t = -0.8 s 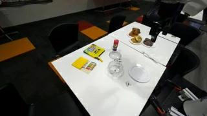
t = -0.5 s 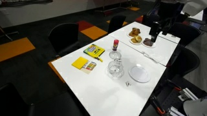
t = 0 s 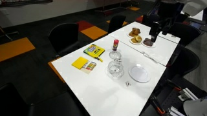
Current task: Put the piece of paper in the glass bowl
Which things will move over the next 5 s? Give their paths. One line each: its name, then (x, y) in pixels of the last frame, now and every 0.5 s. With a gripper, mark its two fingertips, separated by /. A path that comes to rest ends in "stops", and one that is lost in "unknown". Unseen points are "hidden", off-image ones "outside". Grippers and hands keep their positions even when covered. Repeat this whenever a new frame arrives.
gripper: (163, 34)/(153, 41) (153, 41)/(144, 49) (142, 48)/(132, 54) (138, 54)/(128, 56) (134, 57)/(124, 59) (129, 63)/(120, 67) (134, 71)/(124, 75) (133, 76)/(124, 80) (132, 80)/(124, 85) (131, 80)/(124, 84) (129, 81)/(125, 83)

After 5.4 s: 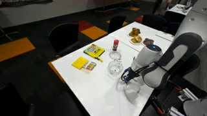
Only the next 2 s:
small crumpled paper: (128, 83) (124, 79) (123, 69) (123, 64) (114, 69)
gripper: (126, 81)/(126, 81) (123, 77)/(122, 78) (122, 67)/(121, 67) (122, 62)/(120, 62) (117, 66)/(111, 68)

